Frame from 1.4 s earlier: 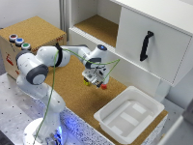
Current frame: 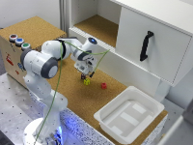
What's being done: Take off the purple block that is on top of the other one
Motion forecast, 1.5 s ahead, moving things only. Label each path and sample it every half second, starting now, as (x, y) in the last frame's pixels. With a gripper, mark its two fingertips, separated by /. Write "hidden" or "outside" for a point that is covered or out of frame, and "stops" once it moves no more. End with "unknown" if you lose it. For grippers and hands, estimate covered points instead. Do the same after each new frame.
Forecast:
gripper: (82, 68)/(82, 68) (80, 66)/(80, 66) (84, 68)/(80, 65) (86, 69)/(78, 64)

